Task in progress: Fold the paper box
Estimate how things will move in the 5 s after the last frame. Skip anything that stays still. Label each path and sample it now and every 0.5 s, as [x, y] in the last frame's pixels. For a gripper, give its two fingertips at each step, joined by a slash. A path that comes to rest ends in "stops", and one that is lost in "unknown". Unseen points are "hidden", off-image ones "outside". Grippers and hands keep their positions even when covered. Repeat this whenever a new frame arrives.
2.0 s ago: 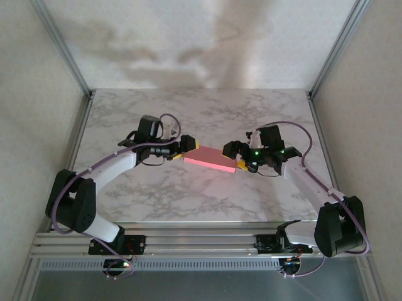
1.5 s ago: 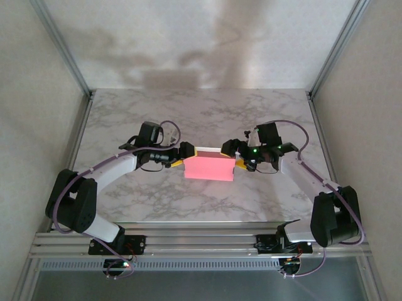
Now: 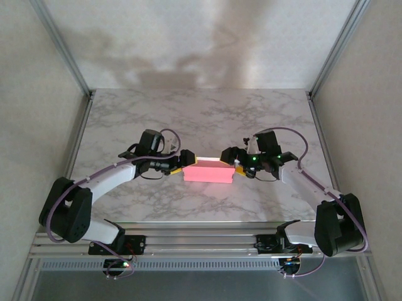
robot's left gripper: [183, 168]/[196, 162] [182, 167]/[195, 161] [177, 166]/[192, 161] [170, 154]/[182, 156] [177, 158]/[184, 160] [179, 161]/[184, 162] stops
robot's right gripper: [220, 160]/[234, 170] [220, 160]/[234, 170] [224, 164]/[240, 172] [230, 163]/[248, 164] [232, 166]/[247, 163] [234, 166]/[246, 163] [234, 167]/[243, 165] [235, 166]/[243, 165] [237, 165]/[242, 164] [237, 162]/[243, 161] [235, 161]/[240, 159]

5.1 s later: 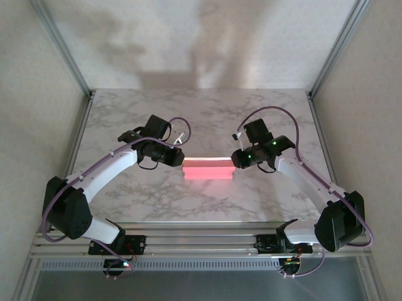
robot's right gripper: [235, 161]/[240, 159] [236, 160]/[236, 160] [236, 159]/[236, 159] [235, 160]/[235, 160] [235, 161]/[235, 161] [236, 163]/[236, 163] [233, 167]/[239, 167] [229, 162]/[243, 164] [230, 156]/[245, 159] [232, 160]/[245, 163] [231, 160]/[244, 164]

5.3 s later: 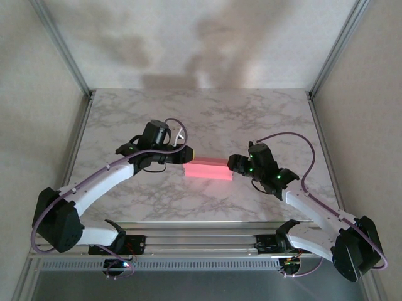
pink paper box: [209, 169] [208, 169] [208, 168] [207, 168] [208, 168] [208, 168] [208, 167] [208, 173] [207, 177] stops
robot's left gripper: [190, 154]/[194, 154] [188, 158]/[190, 158] [187, 161]/[189, 161] [187, 160]/[189, 160] [184, 152]/[187, 152] [187, 157]/[189, 157] [186, 159]/[189, 158] [183, 177]/[187, 176] [172, 163]/[188, 160] [145, 124]/[165, 121] [107, 148]/[129, 141]
robot's right gripper: [231, 161]/[244, 164] [231, 161]/[244, 164] [231, 163]/[244, 167] [231, 164]/[243, 167] [230, 159]/[242, 162] [234, 168]/[241, 170] [233, 167]/[239, 168] [229, 181]/[234, 182] [226, 171]/[240, 174] [236, 142]/[258, 146] [258, 142]/[281, 144]

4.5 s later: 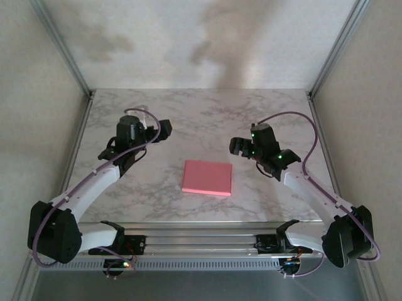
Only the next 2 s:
robot's left gripper: [147, 125]/[167, 122] [107, 147]/[130, 140] [107, 148]/[129, 143] [106, 146]/[128, 141] [109, 145]/[130, 141]
robot's right gripper: [235, 144]/[257, 147] [257, 141]/[280, 143] [271, 147]/[294, 152] [263, 149]/[285, 151] [260, 148]/[281, 149]

